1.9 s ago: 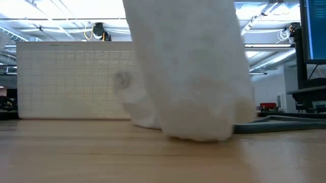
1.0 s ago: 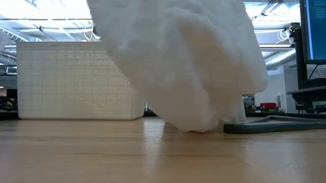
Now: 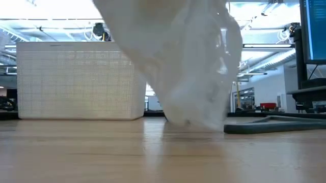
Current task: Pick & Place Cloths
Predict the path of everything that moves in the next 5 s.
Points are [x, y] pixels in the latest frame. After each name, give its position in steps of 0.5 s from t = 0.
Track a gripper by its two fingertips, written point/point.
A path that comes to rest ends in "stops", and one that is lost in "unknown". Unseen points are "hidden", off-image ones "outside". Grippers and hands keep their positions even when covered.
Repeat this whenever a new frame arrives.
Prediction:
white cloth: [178, 48] [170, 28] [157, 8] [108, 13] [104, 37] [107, 49] hidden hidden hidden hidden hidden
robot's left gripper: outside outside outside outside outside [119, 30]/[120, 30] [108, 60]/[109, 60] [97, 74]/[99, 75] [90, 71]/[102, 72] [94, 39]/[112, 32] outside
robot's right gripper: outside outside/[231, 8] outside/[230, 13] outside/[227, 10] outside/[226, 9] outside/[226, 9] outside/[226, 9] outside/[226, 9] outside/[226, 9] outside/[226, 9] outside/[222, 8]

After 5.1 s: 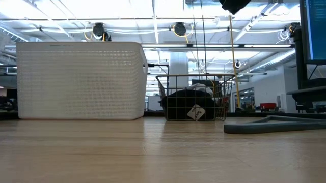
robot's left gripper: outside outside outside outside [67, 27]/outside [71, 42]/[43, 13] [76, 47]/[54, 25] [77, 48]/[56, 28] stops
robot's right gripper: outside/[222, 8] outside/[223, 7] outside outside/[249, 6] [275, 16]/[265, 27] [257, 47]/[252, 55] [258, 55]/[253, 64] stops

